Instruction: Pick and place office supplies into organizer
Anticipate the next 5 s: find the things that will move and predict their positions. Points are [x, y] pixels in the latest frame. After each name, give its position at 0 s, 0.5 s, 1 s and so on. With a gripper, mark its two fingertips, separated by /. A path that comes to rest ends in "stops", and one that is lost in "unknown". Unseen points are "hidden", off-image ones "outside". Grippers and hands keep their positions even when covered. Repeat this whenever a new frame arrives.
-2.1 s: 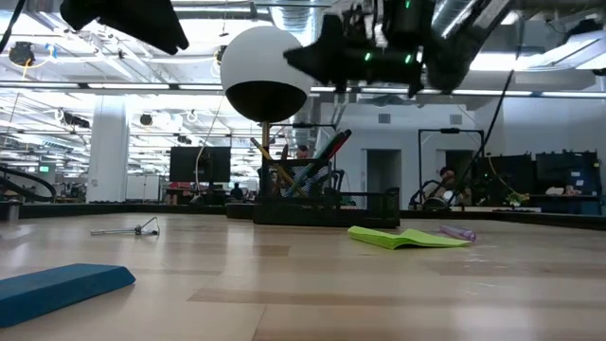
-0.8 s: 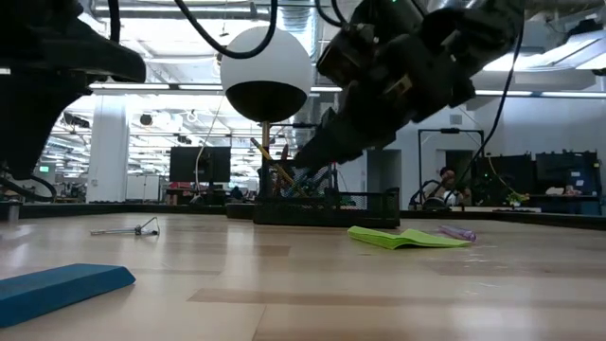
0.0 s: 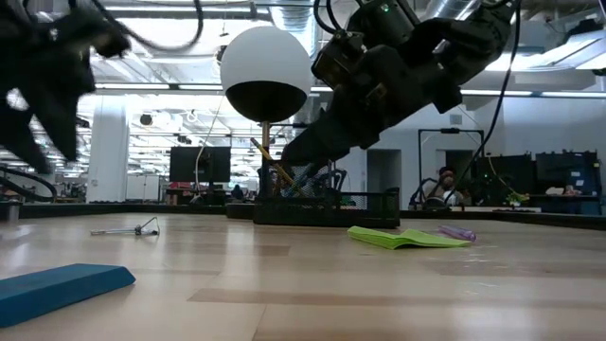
teal pen: hidden hidden hidden hidden hidden hidden [118, 212] [187, 171] [256, 129] [286, 139] [299, 164]
robot's left gripper: [41, 175]/[64, 164] outside/[19, 219] outside/[22, 221] outside/[7, 226] outside [37, 230]/[38, 230] [169, 183]/[169, 183] [231, 58]/[231, 58] [273, 41]/[273, 41] [296, 98]/[296, 98] [288, 115]/[289, 115]
robot's right gripper: [288, 153]/[285, 157] [288, 157]/[286, 160] [289, 158]/[287, 162] [289, 158]/[287, 162] [290, 158]/[287, 162] [290, 159]/[287, 161] [290, 154]/[288, 159] [335, 78]/[326, 89] [336, 95]/[328, 105] [336, 97]/[328, 107] [348, 112]/[340, 122]

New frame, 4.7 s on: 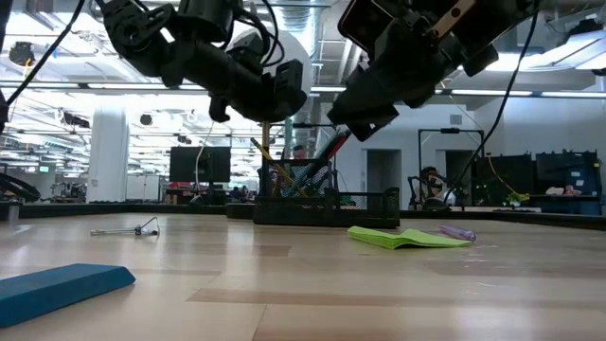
teal pen: [288, 157] [307, 169] stops
purple pen: [457, 232] [457, 232] [457, 232] [457, 232] [457, 232] [457, 232] [457, 232] [457, 232] [440, 232] [412, 230] [383, 227]
robot's left gripper: [290, 111]/[290, 111] [287, 115]/[292, 114] [294, 66]/[309, 61] [308, 50]/[321, 38] [335, 109]/[348, 90] [406, 176]/[428, 163] [444, 209]/[471, 202] [435, 214]/[462, 209] [434, 230]/[463, 227] [376, 243]/[398, 250] [337, 251]/[356, 264]
robot's right gripper: [343, 107]/[334, 116] [355, 108]/[346, 118] [392, 69]/[384, 79] [432, 123]/[427, 129] [437, 191]/[436, 194] [430, 189]/[431, 192] [431, 190]/[431, 192] [431, 190]/[431, 193] [431, 190]/[432, 193] [437, 196]/[437, 199] [448, 204]/[447, 206]

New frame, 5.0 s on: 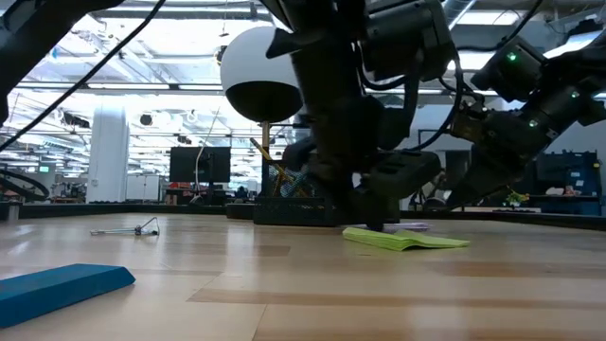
purple pen: [383, 227] [382, 227] [382, 227] [382, 227] [382, 227] [382, 227] [396, 228] stops
robot's left gripper: [337, 251]/[356, 264] [330, 250]/[340, 261] [255, 86]/[261, 90] [212, 15]/[217, 7] [301, 108]/[304, 96] [360, 175]/[364, 171] [363, 223]/[369, 222] [376, 195]/[381, 193] [379, 183]/[383, 179] [388, 205]/[389, 208] [385, 220]/[385, 224]
robot's right gripper: [448, 204]/[447, 206] [456, 204]/[455, 207] [457, 204]/[455, 206] [450, 196]/[448, 199] [445, 190]/[443, 194] [443, 187]/[441, 191] [443, 187]/[441, 191] [443, 188]/[441, 191] [414, 166]/[413, 170] [423, 182]/[425, 185] [425, 183]/[426, 187]

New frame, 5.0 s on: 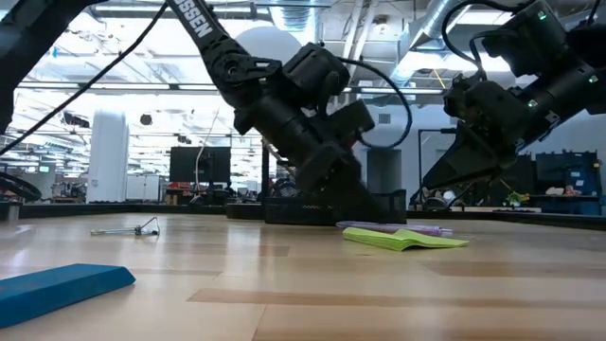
purple pen: [394, 228] [380, 228] [380, 228] [380, 228] [380, 228] [380, 228] [380, 228] [377, 228] stops
black mesh desk organizer: [335, 194] [330, 194] [322, 194] stops
robot's left gripper: [385, 220]/[385, 224] [376, 237]/[381, 239] [378, 194]/[387, 195] [302, 171]/[311, 171] [211, 177]/[211, 182] [223, 103]/[231, 91] [288, 198]/[296, 185] [326, 217]/[333, 217] [330, 213]/[340, 207] [330, 211]/[343, 206] [343, 253]/[360, 253]
robot's right gripper: [425, 183]/[426, 187] [425, 184]/[426, 187] [427, 188]/[428, 191] [436, 198]/[436, 200] [438, 197]/[438, 199] [434, 191]/[434, 194] [429, 183]/[429, 186] stops

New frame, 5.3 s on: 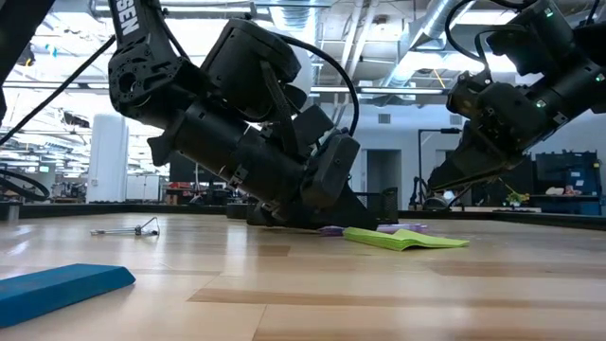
purple pen: [373, 228] [372, 228] [369, 228] [367, 227] [358, 198] [328, 161] [286, 131] [245, 101] [248, 100] [291, 114] [292, 111]
robot's left gripper: [337, 263]/[353, 266] [319, 251]/[334, 257] [314, 254]/[330, 259] [320, 265]/[324, 267] [328, 237]/[330, 238] [272, 94]/[274, 93] [239, 78]/[240, 77] [233, 89]/[234, 87] [241, 92]/[242, 90] [279, 98]/[281, 97] [281, 96]/[282, 95]

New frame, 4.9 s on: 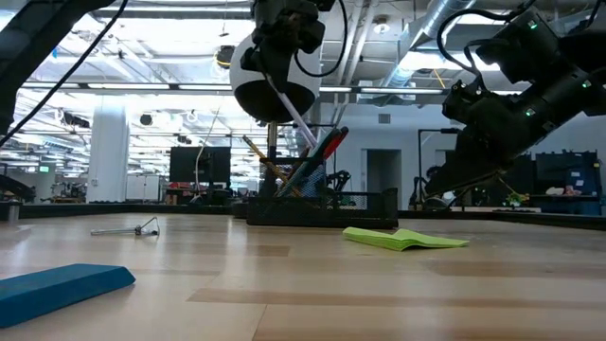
purple pen: [292, 112] [292, 105] [295, 94] [281, 65] [238, 26] [238, 96] [259, 120] [259, 135] [260, 146] [269, 153] [281, 169]
robot's left gripper: [280, 96]/[281, 95] [278, 87]/[279, 87] [281, 75]/[282, 75] [281, 62]/[282, 62] [203, 32]/[204, 31] [220, 82]/[220, 81] [241, 100]/[242, 100] [239, 98]/[239, 97] [238, 114]/[238, 114] [256, 117]/[256, 116] [258, 143]/[257, 143]
robot's right gripper: [427, 191]/[427, 192] [427, 191]/[427, 193] [432, 190]/[431, 192] [441, 189]/[439, 192] [445, 193]/[443, 195] [379, 70]/[378, 74] [352, 116]/[353, 116] [350, 134]/[352, 132] [349, 134]/[351, 133] [350, 135]/[351, 133] [351, 140]/[353, 139]

